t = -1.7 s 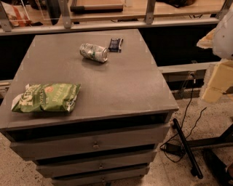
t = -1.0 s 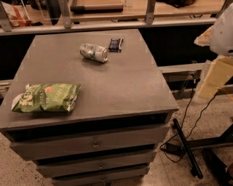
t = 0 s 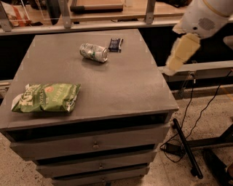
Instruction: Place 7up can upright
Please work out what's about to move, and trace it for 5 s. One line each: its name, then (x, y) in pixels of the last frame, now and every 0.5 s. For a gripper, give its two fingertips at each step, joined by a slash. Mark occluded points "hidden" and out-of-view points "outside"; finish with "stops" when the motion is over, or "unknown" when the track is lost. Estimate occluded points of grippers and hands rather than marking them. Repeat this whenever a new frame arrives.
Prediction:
robot gripper with yellow fingers: (168, 73)/(168, 64) (153, 61)/(155, 53) (142, 55)/(144, 47) (131, 53)/(134, 45) (118, 53)/(122, 46) (104, 54)/(109, 46) (94, 54)/(99, 46) (87, 55)/(92, 46) (84, 56)/(88, 47) (81, 57)/(86, 48) (82, 58)/(88, 49)

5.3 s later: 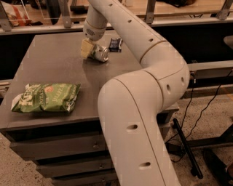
silver and green 7up can: (95, 52) (94, 44) (93, 35) (94, 33) (97, 32) (103, 41) (105, 51) (104, 51) (104, 51) (105, 53) (105, 54)
robot gripper with yellow fingers: (83, 58)/(90, 49) (81, 48)/(86, 38) (79, 37)/(83, 28) (81, 32)/(84, 20) (86, 31)/(90, 18) (92, 40)/(96, 27) (96, 49)/(100, 37) (95, 49)/(101, 36) (96, 49)/(101, 36) (98, 51)/(103, 38) (98, 53)/(104, 40)

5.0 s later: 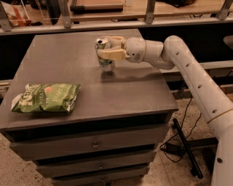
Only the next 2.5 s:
silver and green 7up can: (105, 54) (106, 56) (108, 58) (110, 59) (114, 61) (115, 60)
robot gripper with yellow fingers: (98, 53)/(104, 40) (100, 55)/(105, 41) (102, 57)/(107, 43) (104, 59)/(109, 45) (110, 62)/(114, 48) (122, 69)/(129, 42)

